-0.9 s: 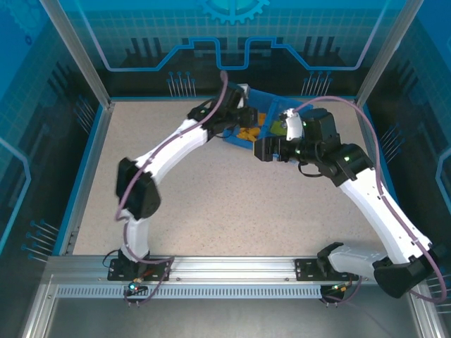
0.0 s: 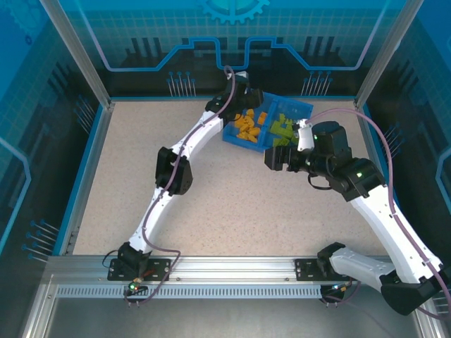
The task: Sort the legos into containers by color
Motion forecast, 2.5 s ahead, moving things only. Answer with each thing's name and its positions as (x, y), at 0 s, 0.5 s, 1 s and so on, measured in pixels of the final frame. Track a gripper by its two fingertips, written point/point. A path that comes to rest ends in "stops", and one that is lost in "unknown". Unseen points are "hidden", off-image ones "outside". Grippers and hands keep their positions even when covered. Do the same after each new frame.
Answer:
robot's left gripper: (243, 97)/(258, 95) (213, 110)/(231, 111) (163, 156)/(189, 157) (149, 161)/(173, 160) (149, 160)/(171, 162) (154, 161)/(175, 163)
robot's right gripper: (267, 154)/(288, 152) (282, 159)/(308, 158) (306, 167)/(332, 170) (295, 160)/(319, 159) (294, 157)/(318, 155) (293, 156)/(318, 154)

